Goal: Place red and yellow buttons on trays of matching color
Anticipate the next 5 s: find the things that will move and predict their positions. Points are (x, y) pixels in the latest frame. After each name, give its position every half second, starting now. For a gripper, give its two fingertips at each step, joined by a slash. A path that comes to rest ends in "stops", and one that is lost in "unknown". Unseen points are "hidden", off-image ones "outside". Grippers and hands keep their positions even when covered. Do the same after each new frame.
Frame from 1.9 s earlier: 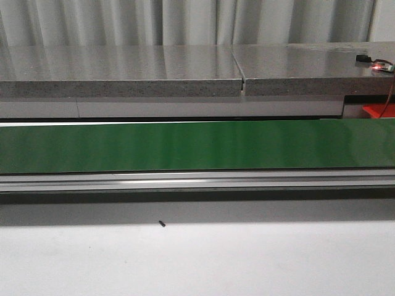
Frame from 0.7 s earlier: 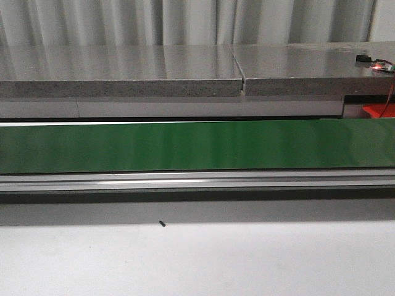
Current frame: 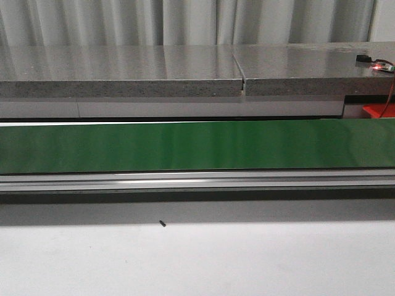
red mushroom push button: hidden hidden (6, 126) (15, 125) (33, 125) (58, 125) (83, 124) (107, 124) (127, 124) (148, 123) (170, 123)

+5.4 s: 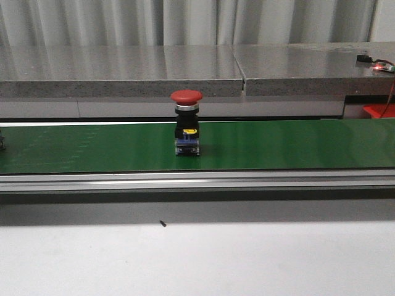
red mushroom push button: (187, 123) (199, 123) (219, 122) (239, 122) (253, 121) (272, 108) hidden hidden hidden hidden hidden
yellow mushroom push button: (1, 136) (2, 126) (13, 124) (29, 123) (42, 123) (62, 123) (80, 122) (94, 122) (112, 122) (134, 121) (152, 121)
robot's right gripper: outside outside (388, 14)/(388, 14) (280, 60)/(323, 59) (244, 97)/(286, 97) (244, 107)/(268, 106) (346, 55)/(371, 55) outside outside outside outside

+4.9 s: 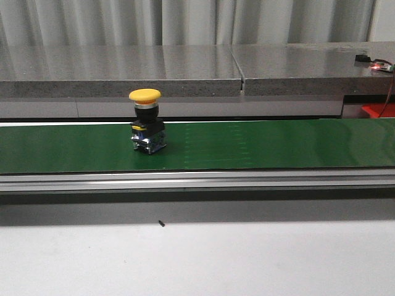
yellow mushroom push button: (147, 121) (169, 121) (190, 121) (211, 120) (232, 120) (256, 114) (313, 90) (376, 90) hidden hidden hidden
robot's right gripper: outside outside (368, 54)/outside (294, 72)/(325, 67) (250, 100)/(276, 94) (240, 98)/(257, 95) (296, 62)/(315, 62) outside outside outside outside

